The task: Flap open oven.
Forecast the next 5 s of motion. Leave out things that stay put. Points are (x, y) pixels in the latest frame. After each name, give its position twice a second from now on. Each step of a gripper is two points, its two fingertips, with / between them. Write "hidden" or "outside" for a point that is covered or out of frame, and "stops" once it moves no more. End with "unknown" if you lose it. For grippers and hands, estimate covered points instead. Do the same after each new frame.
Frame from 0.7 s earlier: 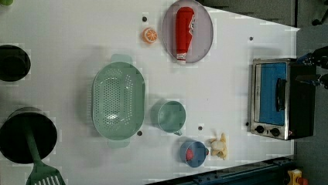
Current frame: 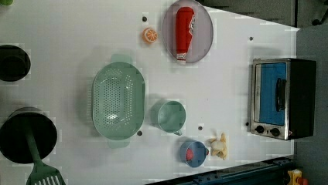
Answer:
blue oven door with black handle: (271, 94) (271, 94) (271, 94) (271, 94) (271, 94) (271, 94) (271, 94) (271, 94) (269, 94) (260, 94) (250, 93)
robot gripper: outside outside (305, 118)/(303, 114) (306, 111)/(305, 108) (300, 104)/(299, 101) (289, 100)/(289, 98) (283, 100)/(283, 97) (282, 99)/(282, 96) (277, 98)/(277, 95) (257, 96)/(257, 93) (242, 97)/(242, 94)

